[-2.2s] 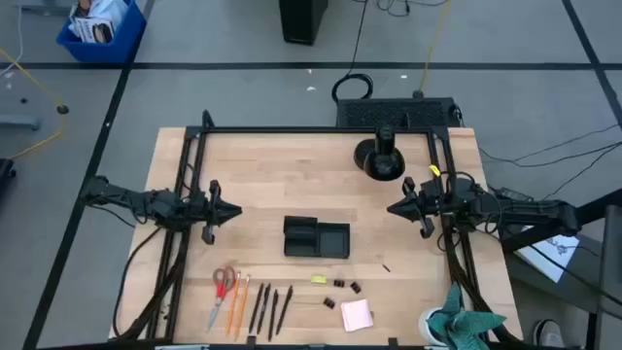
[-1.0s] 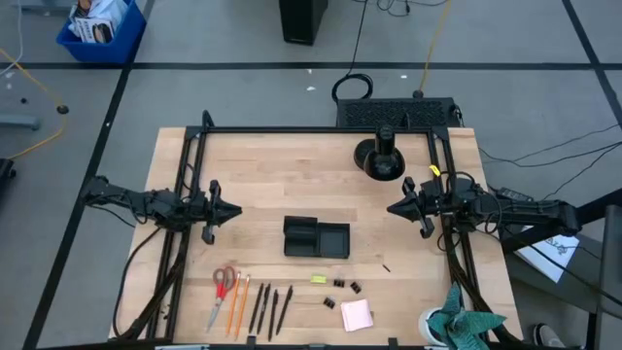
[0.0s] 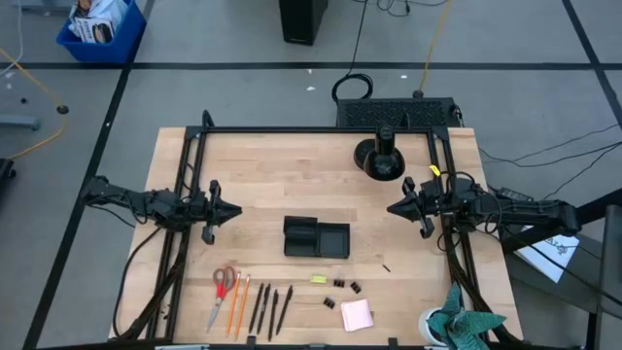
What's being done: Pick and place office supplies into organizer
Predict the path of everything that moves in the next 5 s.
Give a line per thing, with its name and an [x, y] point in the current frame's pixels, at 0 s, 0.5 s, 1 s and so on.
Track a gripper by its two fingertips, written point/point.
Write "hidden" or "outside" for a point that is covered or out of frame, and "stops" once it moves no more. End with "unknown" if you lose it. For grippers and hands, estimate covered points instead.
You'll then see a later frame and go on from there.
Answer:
robot's right gripper: [387, 210]/[387, 210] [387, 210]/[387, 210] [387, 210]/[387, 210] [387, 210]/[387, 210] [387, 210]/[387, 210] [387, 209]/[387, 209] [388, 208]/[388, 208] [389, 207]/[389, 207] [398, 222]/[397, 221] [384, 247]/[381, 240] [371, 265]/[368, 255]

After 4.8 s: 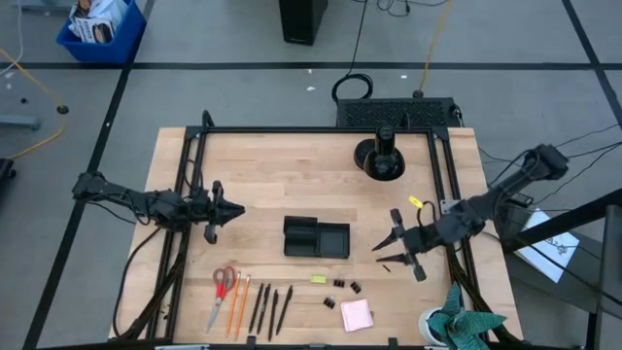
robot's right gripper: [376, 258]/[373, 249] [370, 281]/[368, 269] [363, 294]/[363, 282] [358, 289]/[360, 279] [358, 286]/[360, 277] [357, 286]/[359, 277] [356, 289]/[358, 280] [355, 286]/[357, 278] [356, 287]/[358, 279] [356, 283]/[357, 283] [353, 290]/[353, 290]

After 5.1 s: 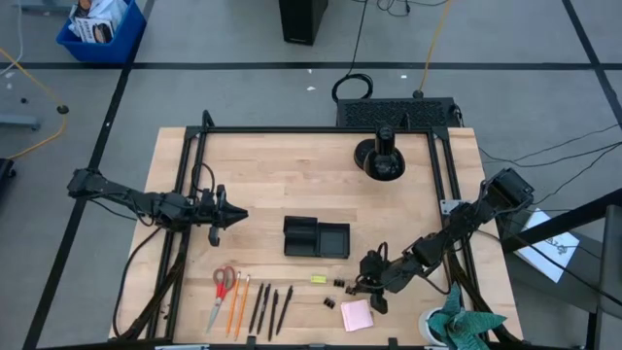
black binder clip: [350, 290] [329, 269] [311, 258] [301, 250] [302, 246] stops
robot's right gripper: [352, 291]/[352, 291] [332, 272]/[332, 272] [315, 256]/[315, 256] [298, 253]/[298, 253] [301, 246]/[301, 246] [303, 246]/[303, 246] [303, 247]/[303, 247] [303, 248]/[303, 248] [303, 250]/[303, 248] [305, 251]/[305, 245] [332, 288]/[331, 279]

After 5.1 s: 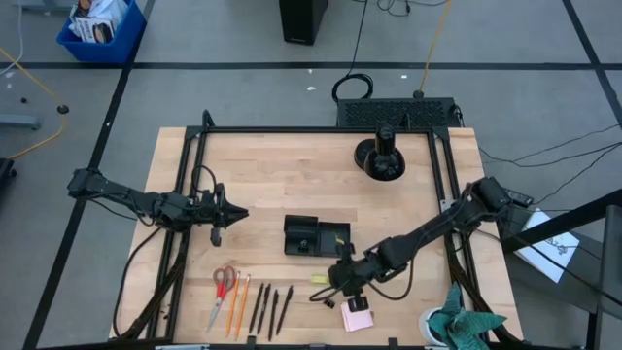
black binder clip: hidden hidden [338, 283] [338, 283] [338, 280] [319, 271] [301, 256] [299, 247] stops
robot's right gripper: [334, 289]/[333, 279] [339, 286]/[338, 272] [335, 286]/[334, 275] [337, 285]/[336, 281] [337, 280]/[337, 280] [320, 277]/[320, 277] [300, 259]/[300, 259] [296, 248]/[296, 248] [297, 246]/[297, 246] stops

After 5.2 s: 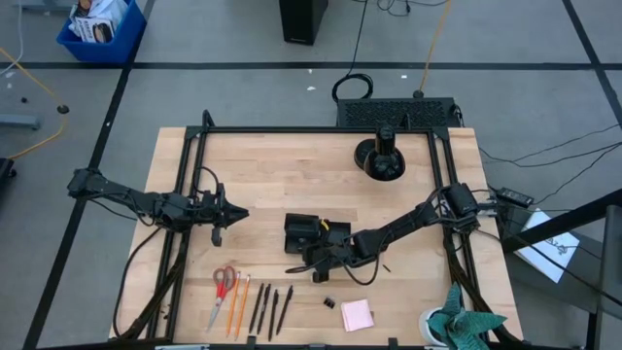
black binder clip: [329, 302] [329, 302] hidden hidden [329, 302] [329, 302] [330, 302] [331, 301] [330, 300] [323, 291] [310, 271]
robot's right gripper: [300, 248]/[300, 244] [297, 250]/[297, 241] [314, 299]/[310, 287] [324, 299]/[325, 288] [327, 300]/[329, 289] [327, 307]/[328, 296] [329, 303]/[331, 292] [328, 304]/[330, 293] [328, 301]/[329, 299] [318, 298]/[318, 298] [295, 259]/[295, 259]

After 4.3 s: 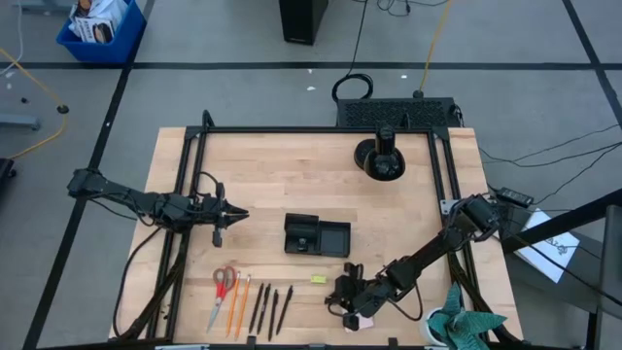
black binder clip: [328, 299] [316, 280] [304, 261] [294, 246] stops
robot's right gripper: [325, 301]/[325, 300] [301, 290]/[301, 290] [291, 245]/[291, 245] [287, 245]/[287, 245] [288, 245]/[288, 245] [290, 248]/[290, 248] [289, 250]/[290, 245] [292, 266]/[292, 257] [309, 290]/[309, 276] [310, 289]/[311, 272] [314, 287]/[316, 271]

